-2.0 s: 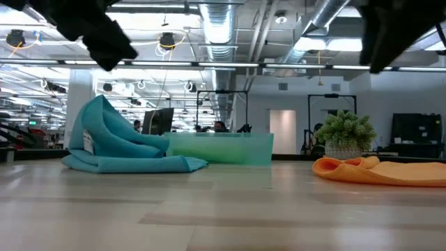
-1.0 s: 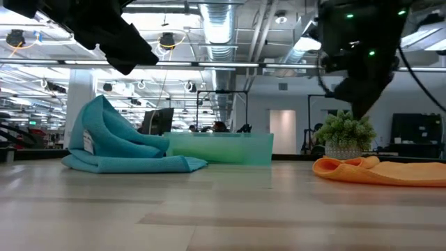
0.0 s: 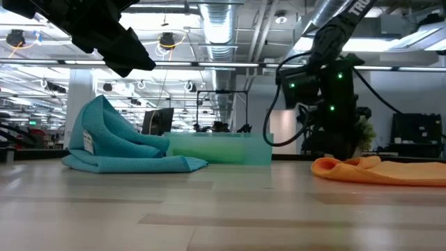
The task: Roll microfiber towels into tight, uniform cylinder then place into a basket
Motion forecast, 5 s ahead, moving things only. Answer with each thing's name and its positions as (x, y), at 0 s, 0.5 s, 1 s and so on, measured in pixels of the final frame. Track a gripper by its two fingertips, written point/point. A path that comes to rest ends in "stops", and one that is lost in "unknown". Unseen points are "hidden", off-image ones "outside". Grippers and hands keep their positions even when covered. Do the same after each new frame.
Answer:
orange microfiber towel: (386, 172) (380, 177) (380, 177) (380, 177) (371, 176) (349, 174) (333, 173) stops
robot's left gripper: (156, 66)/(150, 58) (156, 66)/(150, 58) (156, 68)/(151, 60) (157, 69)/(152, 61) (157, 70)/(152, 63) (156, 73)/(150, 66) (156, 72)/(151, 66) (195, 58)/(191, 52) (243, 109)/(244, 108) (243, 146)/(245, 145) (225, 171)/(224, 172)
robot's right gripper: (337, 168)/(344, 160) (283, 162)/(287, 160) (260, 128)/(263, 127) (267, 147)/(267, 147) (267, 173)/(268, 173) (218, 170)/(219, 170) (206, 96)/(207, 98) (308, 86)/(308, 87) (381, 136)/(382, 136) (377, 149)/(377, 149) (378, 151)/(379, 150)

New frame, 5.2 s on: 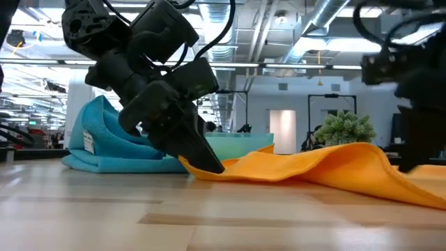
orange microfiber towel: (330, 172) (307, 179) (298, 180) (289, 182) (282, 183) stops
robot's left gripper: (214, 180)/(212, 181) (172, 197)/(161, 194) (159, 186)/(145, 179) (176, 141)/(166, 139) (198, 128)/(182, 125) (198, 75)/(182, 76) (142, 77)/(96, 82) (133, 115)/(88, 128) (161, 164)/(130, 190) (147, 174)/(114, 200) (149, 174)/(119, 198)
robot's right gripper: (396, 169)/(396, 169) (404, 178)/(404, 177) (390, 168)/(390, 167) (436, 127)/(434, 126) outside outside outside outside outside outside outside

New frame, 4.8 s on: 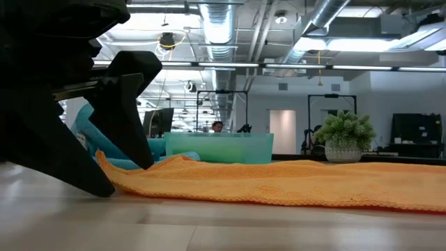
orange microfiber towel: (282, 183) (282, 183) (283, 183) (285, 183) (287, 183) (283, 172) (240, 112) (272, 123) (286, 136) (288, 147) (291, 152)
robot's left gripper: (149, 174)/(116, 200) (148, 174)/(120, 198) (145, 177)/(118, 199) (131, 188)/(127, 192) (129, 184)/(129, 184) (110, 181)/(110, 181) outside (137, 61)/(137, 61) (177, 74)/(177, 74) (190, 82)/(190, 82) (192, 85)/(194, 86)

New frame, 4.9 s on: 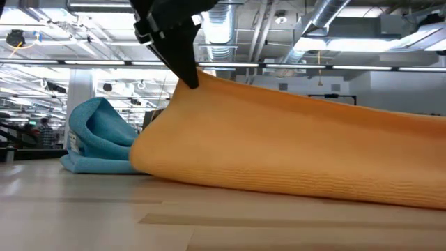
orange microfiber towel: (289, 148) (300, 167) (307, 179) (307, 180) (307, 180) (307, 181) (317, 178) (326, 176) stops
robot's left gripper: (193, 85)/(193, 85) (189, 84)/(194, 87) (220, 107)/(223, 108) (214, 130)/(218, 133) (209, 139)/(212, 143) (211, 156)/(213, 158) (228, 170)/(231, 173) (244, 158)/(247, 161) (258, 132)/(261, 135) (252, 137)/(255, 137) (243, 141)/(247, 143)

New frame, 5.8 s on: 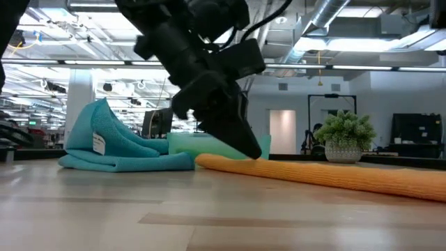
orange microfiber towel: (328, 176) (338, 184) (347, 189) (351, 192) (356, 194) (359, 195) (359, 195) (359, 195) (359, 195) (349, 192) (334, 187)
robot's left gripper: (259, 151)/(257, 154) (246, 156)/(242, 161) (218, 162)/(216, 170) (235, 163)/(235, 170) (239, 160)/(238, 168) (236, 126)/(234, 135) (234, 69)/(224, 74) (199, 96)/(191, 105) (194, 100)/(186, 110) (191, 106)/(182, 115) (191, 106)/(183, 116)
robot's right gripper: outside outside outside outside (433, 148)/(419, 156) (423, 47)/(397, 69) outside (383, 140)/(374, 137) (337, 158)/(337, 158) (313, 184)/(313, 184) (288, 169)/(288, 168)

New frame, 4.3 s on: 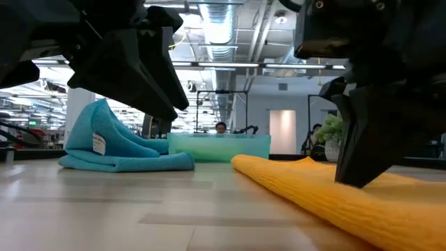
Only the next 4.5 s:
orange microfiber towel: (359, 195) (334, 187) (334, 187) (334, 187) (335, 187) (338, 185) (341, 184) (347, 185) (346, 176) (337, 171)
robot's left gripper: (190, 104)/(181, 114) (191, 106)/(183, 116) (195, 108)/(186, 116) (238, 99)/(222, 110) (256, 151)/(233, 187) (269, 157)/(248, 186) (284, 179)/(266, 217) (277, 190)/(268, 209) (253, 131)/(253, 131) (236, 142)/(231, 143)
robot's right gripper: (337, 190)/(336, 189) (285, 178)/(285, 177) (295, 127)/(294, 127) outside outside outside/(443, 174) outside/(438, 202) outside/(444, 209) outside (412, 146)/(411, 146)

